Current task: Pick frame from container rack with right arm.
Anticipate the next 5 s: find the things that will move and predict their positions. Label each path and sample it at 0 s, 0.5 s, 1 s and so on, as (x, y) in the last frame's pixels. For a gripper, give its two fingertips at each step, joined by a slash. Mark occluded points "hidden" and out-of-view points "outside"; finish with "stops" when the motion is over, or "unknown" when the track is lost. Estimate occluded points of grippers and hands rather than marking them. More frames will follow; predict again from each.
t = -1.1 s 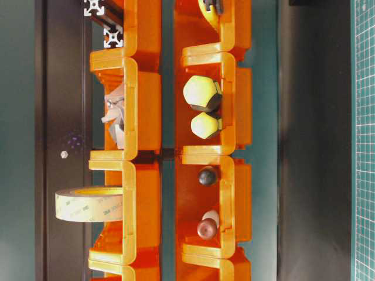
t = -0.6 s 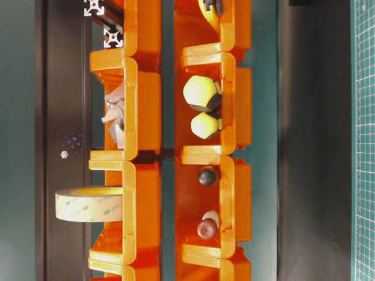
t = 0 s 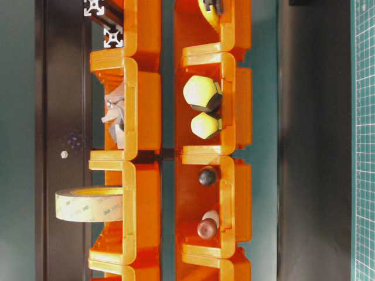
black aluminium extrusion frame: (107, 15) (107, 15) (107, 15) (107, 15) (107, 15) (107, 15) (107, 15) (94, 7) (73, 9) (121, 22) (290, 49)
black robot gripper: outside outside outside outside (71, 12)/(131, 8) (76, 20)/(131, 17) (88, 24)/(126, 23) (91, 20)/(119, 15) outside outside outside

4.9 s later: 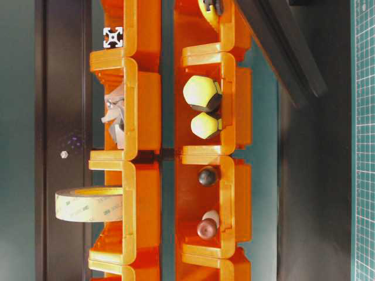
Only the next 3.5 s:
black aluminium extrusion frame: (275, 38) (349, 93) (361, 94) (371, 94) hidden hidden hidden hidden
black robot gripper: outside (325, 100)/(360, 67) (349, 110)/(367, 81) (372, 120)/(374, 96) outside outside (324, 47)/(329, 37) outside

